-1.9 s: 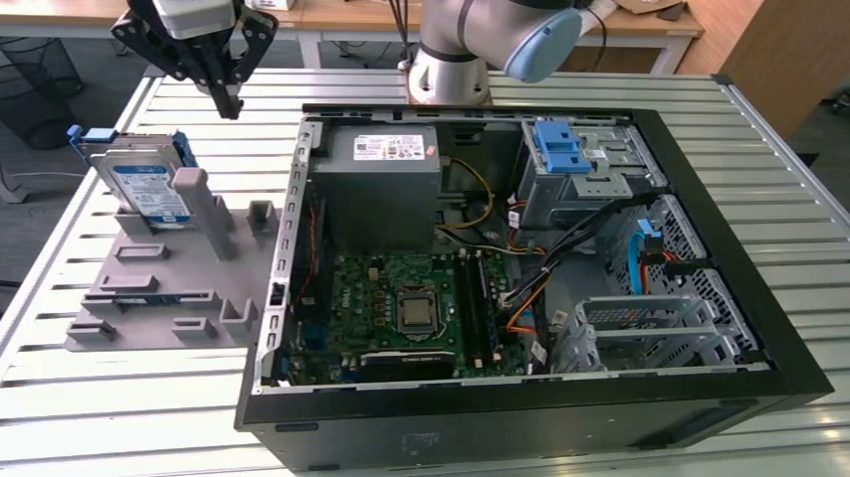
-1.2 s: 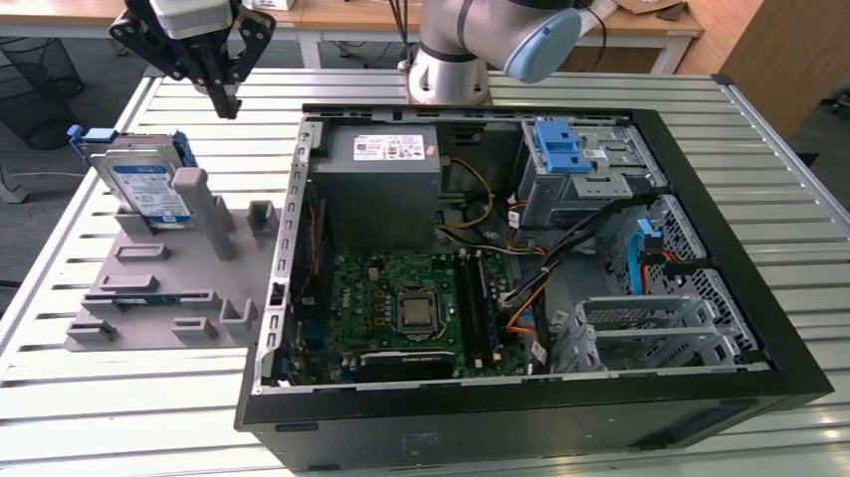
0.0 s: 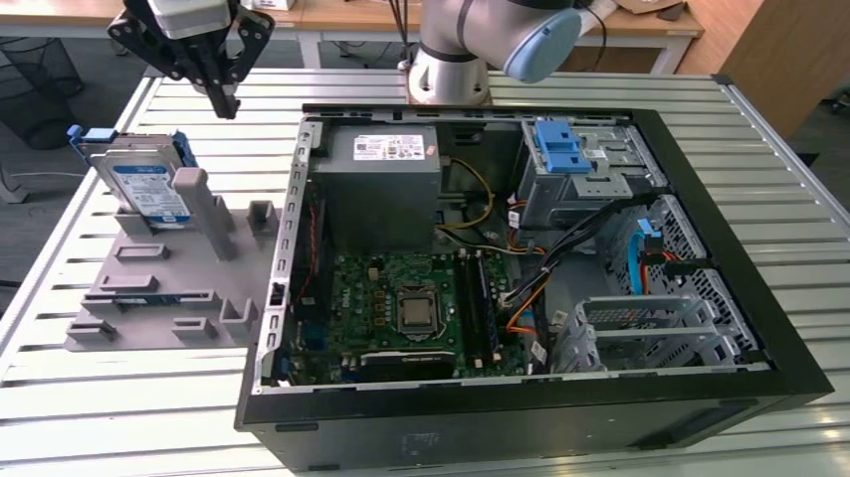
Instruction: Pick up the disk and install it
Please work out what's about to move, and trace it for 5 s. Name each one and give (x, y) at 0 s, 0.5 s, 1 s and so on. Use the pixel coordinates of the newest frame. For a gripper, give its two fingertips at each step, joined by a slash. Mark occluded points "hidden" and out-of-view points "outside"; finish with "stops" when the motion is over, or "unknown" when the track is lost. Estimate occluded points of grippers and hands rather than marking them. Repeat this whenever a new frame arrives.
gripper: (228, 118)/(227, 118) (218, 115)/(217, 115) (204, 111)/(203, 111) (198, 111)/(198, 111) (198, 111)/(197, 111) (196, 112)/(196, 111) (193, 112)/(192, 112) (191, 112)/(190, 112) (188, 113)/(188, 113) stops

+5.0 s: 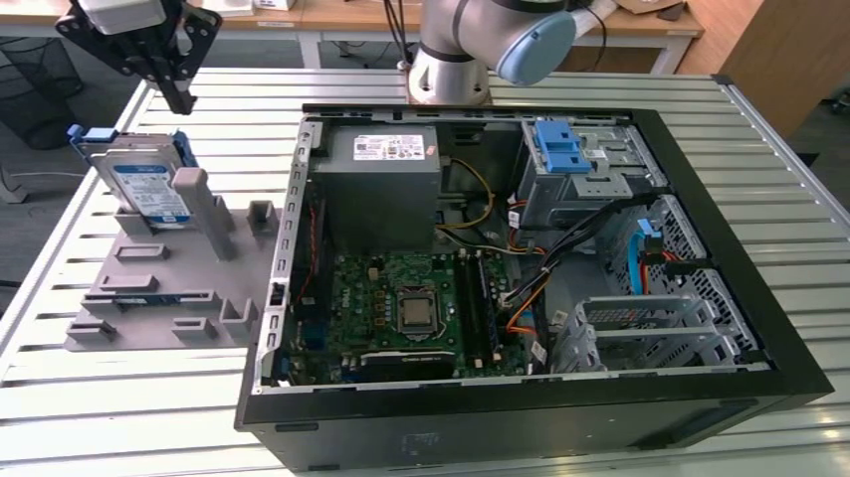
gripper: (184, 114)/(183, 114) (181, 114)/(181, 114) (180, 114)/(179, 114) (180, 114)/(179, 114) (179, 115)/(178, 115) (174, 115)/(173, 115) (160, 114)/(159, 114) (143, 111)/(142, 111) (126, 112)/(125, 112) (116, 112)/(115, 112) (112, 114)/(112, 113)

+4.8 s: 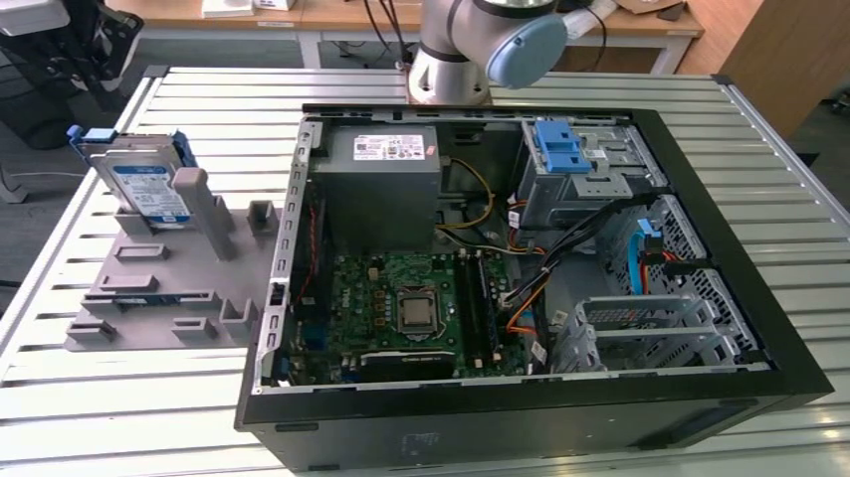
gripper: (115, 113)/(114, 113) (105, 114)/(105, 114) (93, 115)/(92, 115) stops

